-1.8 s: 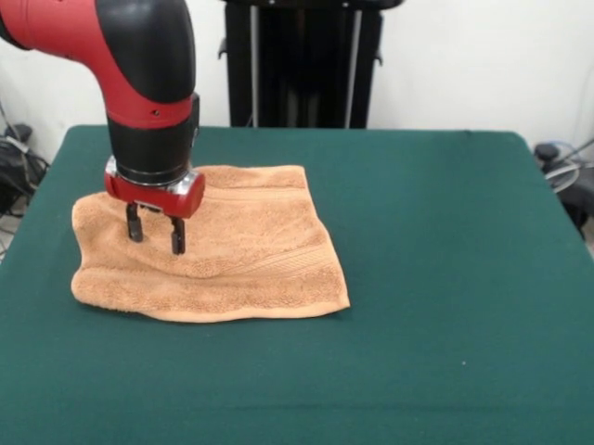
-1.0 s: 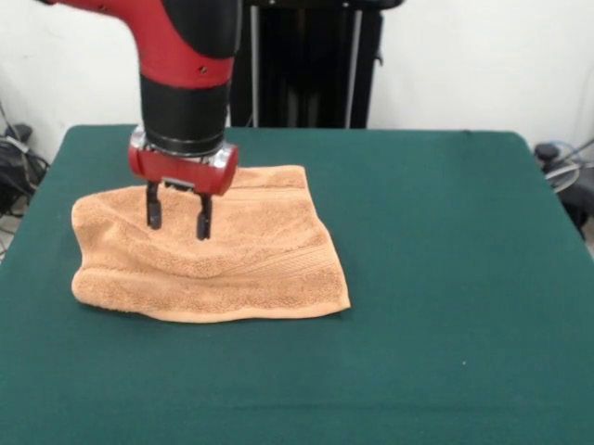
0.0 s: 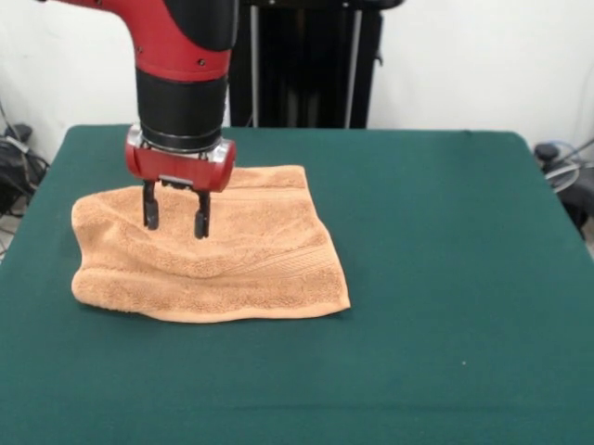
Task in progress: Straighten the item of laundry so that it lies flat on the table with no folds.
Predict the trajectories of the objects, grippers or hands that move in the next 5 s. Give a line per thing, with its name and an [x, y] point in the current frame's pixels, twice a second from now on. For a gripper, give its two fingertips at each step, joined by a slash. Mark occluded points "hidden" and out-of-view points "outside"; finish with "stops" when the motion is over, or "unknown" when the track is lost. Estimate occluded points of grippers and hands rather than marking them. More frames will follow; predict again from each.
gripper: [199, 235]/[163, 229] [205, 236]/[170, 232] [234, 237]/[199, 237] [244, 239]/[207, 242] [215, 239]/[178, 243] [198, 241]/[163, 247] [207, 252]/[172, 260] [211, 253]/[176, 261] [211, 260]/[177, 268] [208, 274]/[180, 282] [199, 279]/[199, 279]

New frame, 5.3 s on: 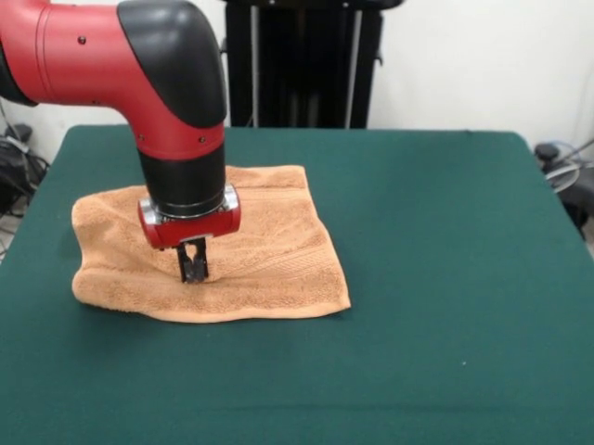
gripper: [201, 279]/[201, 279] [206, 275]/[206, 275] [218, 266]/[183, 275] [210, 263]/[175, 271] [210, 262]/[175, 270] [219, 263]/[184, 272] [219, 265]/[185, 273] [220, 266]/[186, 275] [220, 264]/[186, 272] [211, 253]/[177, 261] [199, 240]/[166, 247]

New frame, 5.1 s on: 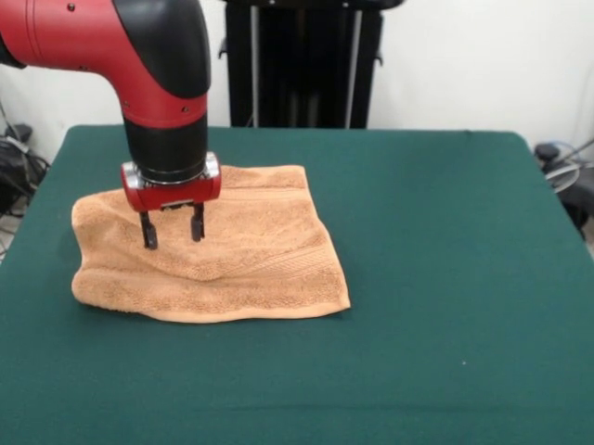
orange towel: [212, 248] [212, 248] [211, 248] [208, 248] [200, 248] stops
gripper: [198, 239]/[164, 246] [192, 238]/[159, 245] [192, 238]/[158, 244] [184, 241]/[151, 247] [171, 240]/[138, 245] [165, 236]/[131, 242] [162, 230]/[127, 235] stops

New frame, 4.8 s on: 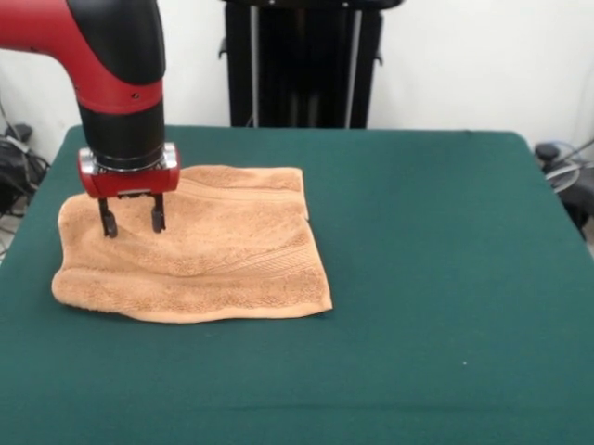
gripper: [158, 230]/[123, 235] [149, 233]/[132, 235] [140, 238]/[140, 238] [154, 243]/[154, 243] [146, 242]/[146, 242] [157, 235]/[127, 239] [162, 238]/[127, 243] [151, 235]/[115, 239] [138, 229]/[99, 232] [130, 242]/[91, 245] [128, 262]/[90, 265]

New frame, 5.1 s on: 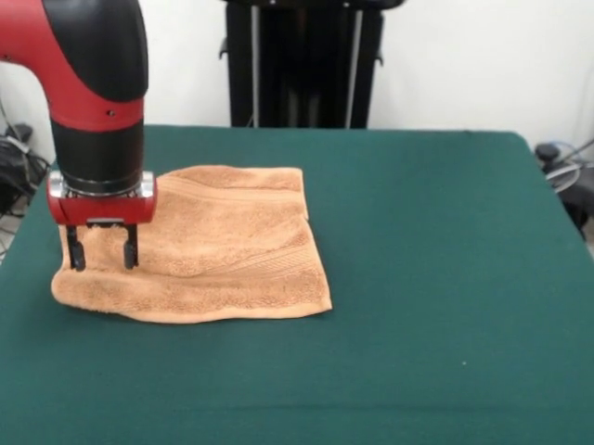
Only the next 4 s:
gripper: [129, 265]/[91, 268] [138, 277]/[101, 280] [147, 283]/[110, 287] [144, 290]/[107, 294] [128, 271]/[90, 274] [97, 246]/[55, 247] [107, 251]/[66, 253] [114, 256]/[73, 258] [107, 257]/[67, 259]

